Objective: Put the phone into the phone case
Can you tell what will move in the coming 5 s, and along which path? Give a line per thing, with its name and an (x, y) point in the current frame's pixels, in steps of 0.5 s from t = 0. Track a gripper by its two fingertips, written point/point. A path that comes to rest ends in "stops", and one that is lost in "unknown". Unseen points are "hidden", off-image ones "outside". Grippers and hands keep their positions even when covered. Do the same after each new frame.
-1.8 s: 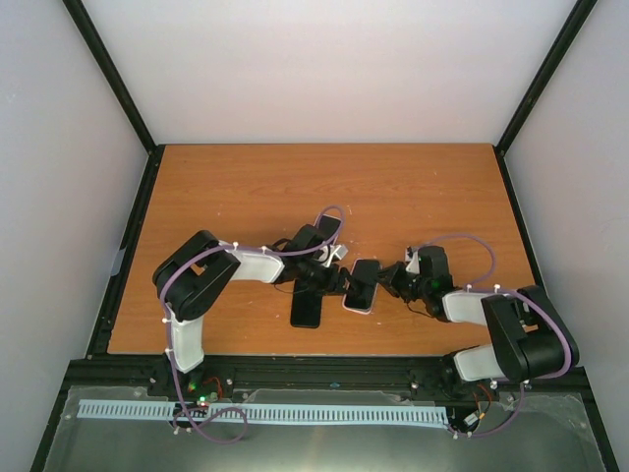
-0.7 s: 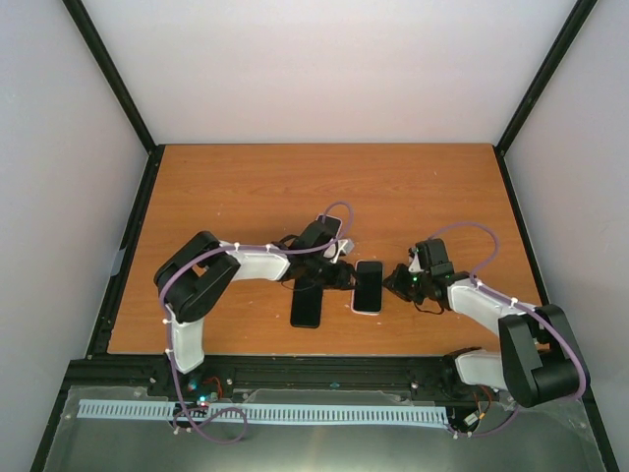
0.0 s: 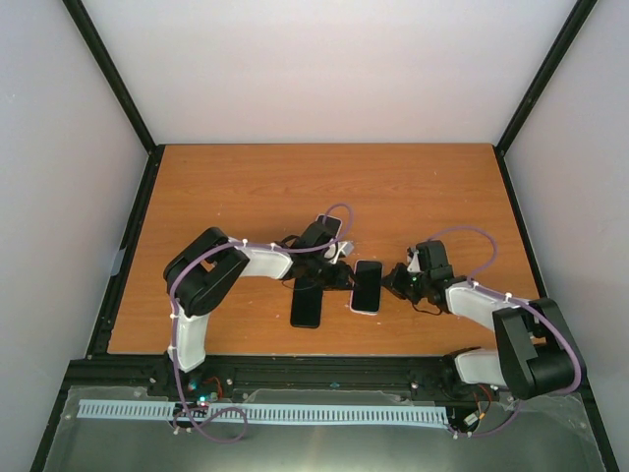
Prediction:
black phone: (367, 286) (367, 287) (367, 288) (361, 287) (355, 285) (353, 284) (349, 281) (347, 279) (345, 278) (345, 279) (347, 272)
pink phone case: (366, 287) (366, 288) (367, 289) (361, 288) (355, 286) (353, 285) (349, 282) (347, 280) (346, 279) (346, 280) (347, 273)
robot's left gripper: (353, 289)/(361, 289) (353, 289)/(361, 289) (345, 279)/(358, 278) (345, 280)/(354, 279) (350, 290)/(358, 289) (346, 292)/(357, 291) (346, 290)/(358, 289) (339, 290)/(351, 289) (336, 291)/(348, 290) (336, 290)/(347, 289) (331, 284)/(345, 283)
robot's right gripper: (380, 282)/(380, 282) (380, 276)/(381, 277) (373, 278)/(386, 285) (362, 281)/(375, 290) (357, 278)/(368, 289) (357, 275)/(366, 287) (356, 270)/(363, 282) (351, 269)/(356, 280) (351, 277)/(353, 282) stops

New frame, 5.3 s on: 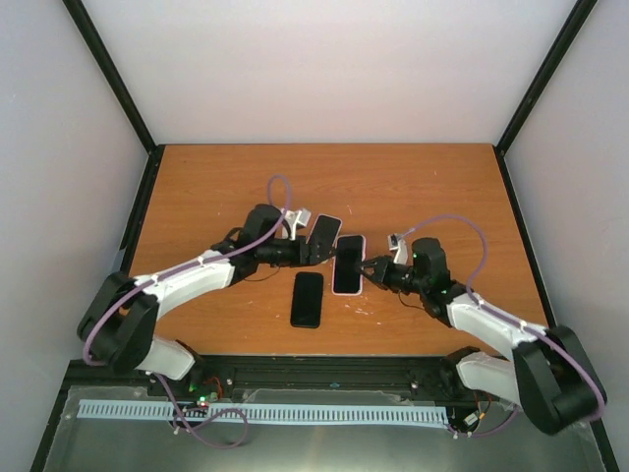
black phone: (348, 265) (346, 250) (342, 249) (343, 249) (345, 250) (342, 258) (339, 268) (335, 278) (336, 278) (337, 276) (338, 267)
pink phone case: (348, 265) (346, 250) (343, 249) (344, 249) (345, 250) (342, 258) (339, 268) (335, 278) (336, 278) (337, 276) (338, 267)
robot's left gripper: (320, 255)/(336, 253) (325, 253)/(331, 254) (334, 259)/(334, 259) (336, 260)/(336, 261) (336, 260)/(337, 260) (336, 260)/(337, 260) (331, 270)/(331, 271) (326, 285)/(326, 286) (326, 283)/(326, 285) (327, 281)/(327, 282) (328, 274)/(329, 275)
robot's right gripper: (356, 266)/(357, 268) (356, 253)/(357, 253) (353, 252)/(353, 252) (355, 262)/(357, 264) (353, 270)/(356, 272) (354, 274)/(355, 275) (359, 259)/(367, 258) (353, 256)/(360, 254) (355, 253)/(356, 253) (353, 253)/(359, 254) (346, 264)/(352, 267)

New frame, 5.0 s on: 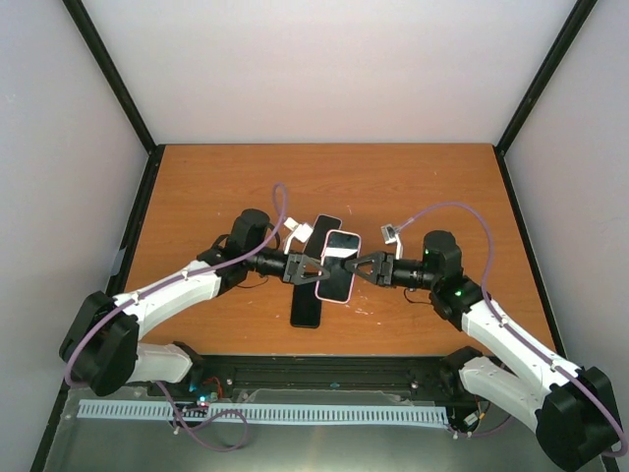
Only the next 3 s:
black phone: (338, 266) (339, 264) (316, 254) (276, 255) (276, 262) stops
pink phone case: (338, 266) (339, 265) (316, 254) (276, 256) (276, 263) stops
robot's left gripper: (328, 274)/(329, 275) (328, 270)/(329, 271) (307, 260)/(309, 260) (269, 264)/(271, 263) (269, 270)/(272, 268) (259, 270)/(273, 262) (241, 239)/(266, 231)
robot's right gripper: (346, 264)/(351, 267) (352, 263)/(354, 264) (353, 263)/(368, 267) (355, 268)/(373, 272) (357, 269)/(375, 273) (358, 269)/(378, 273) (367, 252)/(391, 258)

